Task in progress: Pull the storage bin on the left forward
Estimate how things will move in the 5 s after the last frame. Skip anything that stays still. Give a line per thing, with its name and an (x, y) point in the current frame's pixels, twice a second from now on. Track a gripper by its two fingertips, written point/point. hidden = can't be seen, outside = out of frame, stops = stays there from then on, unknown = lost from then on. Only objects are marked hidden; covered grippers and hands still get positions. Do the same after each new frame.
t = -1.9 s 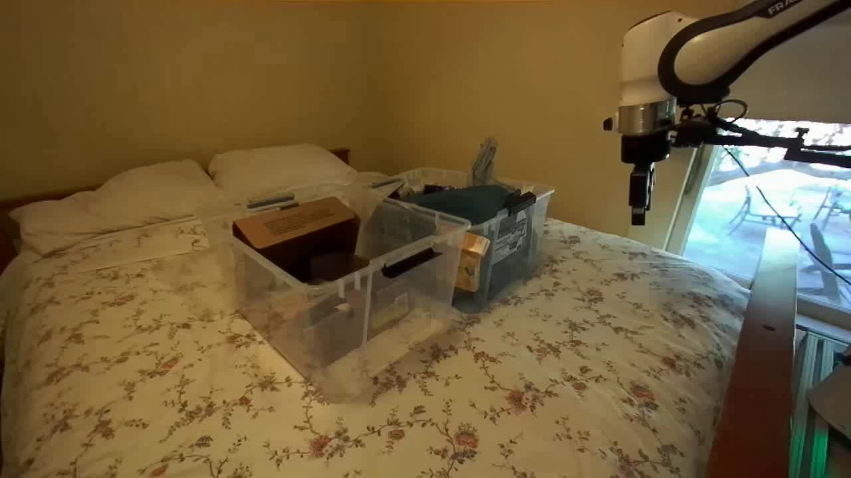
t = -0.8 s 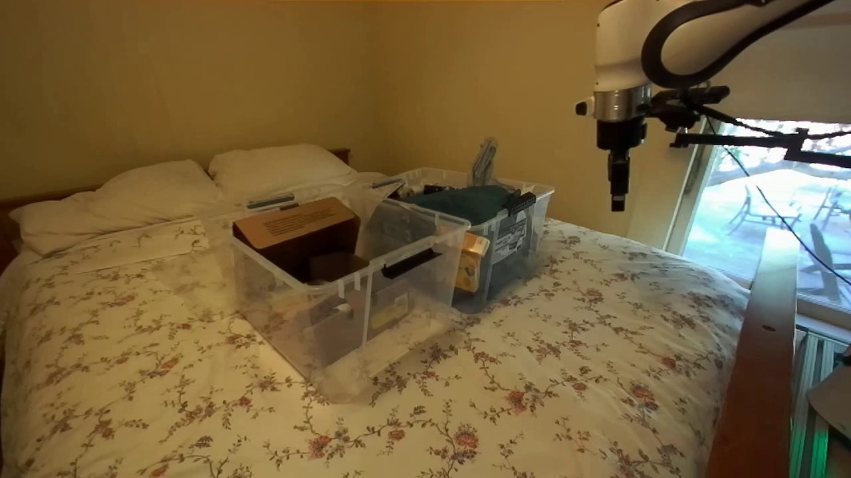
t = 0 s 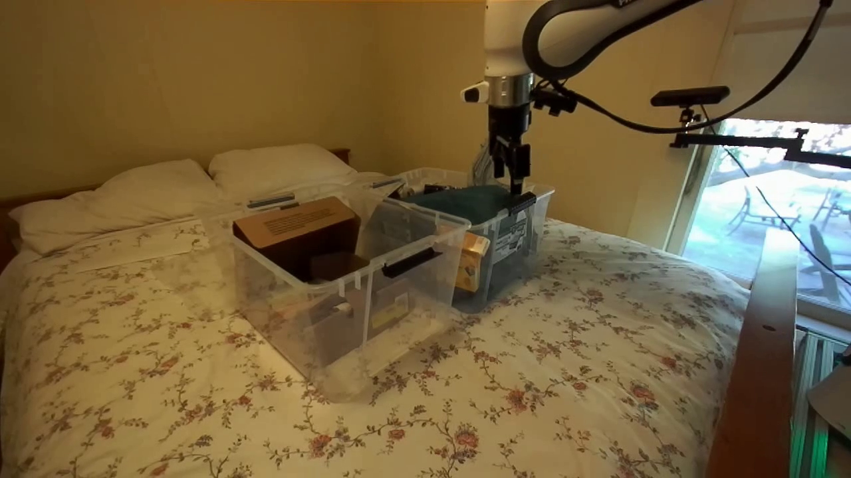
gripper: (501, 177)/(516, 193) (483, 189)/(505, 204) (444, 207)/(476, 225) (402, 213)/(439, 230) (395, 216)/(434, 232) (396, 217)/(435, 232) (392, 200)/(433, 217) (422, 219)/(462, 232) (428, 247)/(458, 257) (426, 248)/(439, 253) (430, 251)/(442, 256)

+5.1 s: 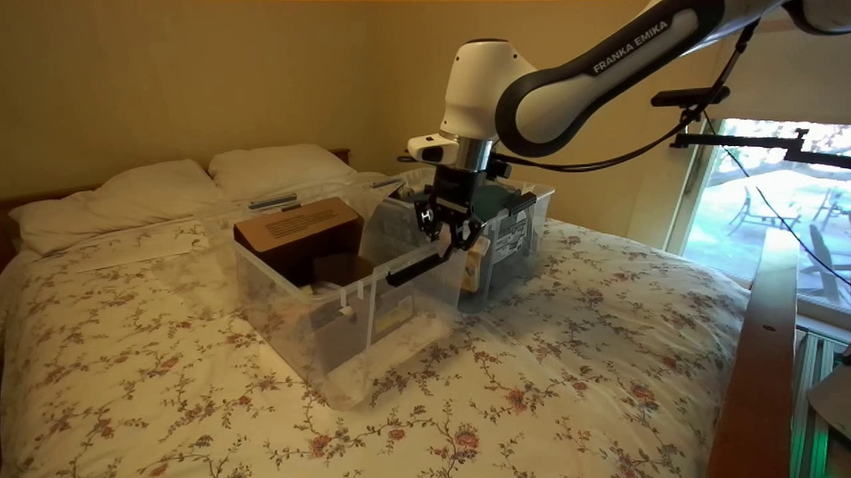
clear plastic storage bin: (343, 287) (363, 298) (372, 304) (391, 319) (406, 332) (406, 332) (406, 332) (406, 332) (405, 331) (407, 332) (416, 336)
open cardboard box: (310, 279) (330, 288) (339, 292) (358, 306) (375, 320) (375, 320) (375, 320) (375, 320) (375, 320) (378, 321) (386, 323)
gripper: (433, 255)/(445, 260) (463, 263)/(475, 271) (474, 265)/(486, 273) (494, 283)/(507, 293) (545, 270)/(559, 283) (554, 268)/(569, 282) (550, 268)/(596, 306) (506, 259)/(560, 301) (501, 279)/(553, 325) (499, 284)/(523, 309) (517, 312)/(529, 324)

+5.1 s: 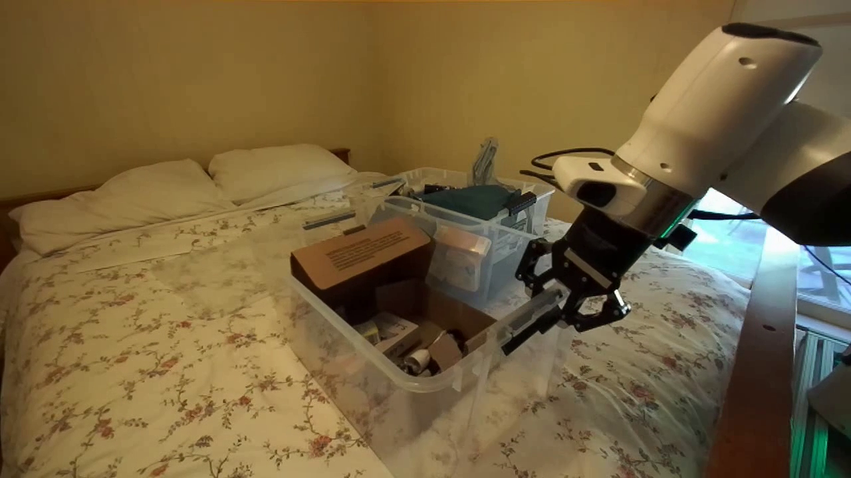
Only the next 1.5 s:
clear plastic storage bin: (419, 337) (469, 358) (509, 373) (511, 377)
open cardboard box: (388, 324) (433, 346) (463, 364) (463, 365)
gripper: (530, 318)/(543, 330) (607, 322)/(622, 338) (668, 322)/(703, 359) (653, 303)/(730, 360)

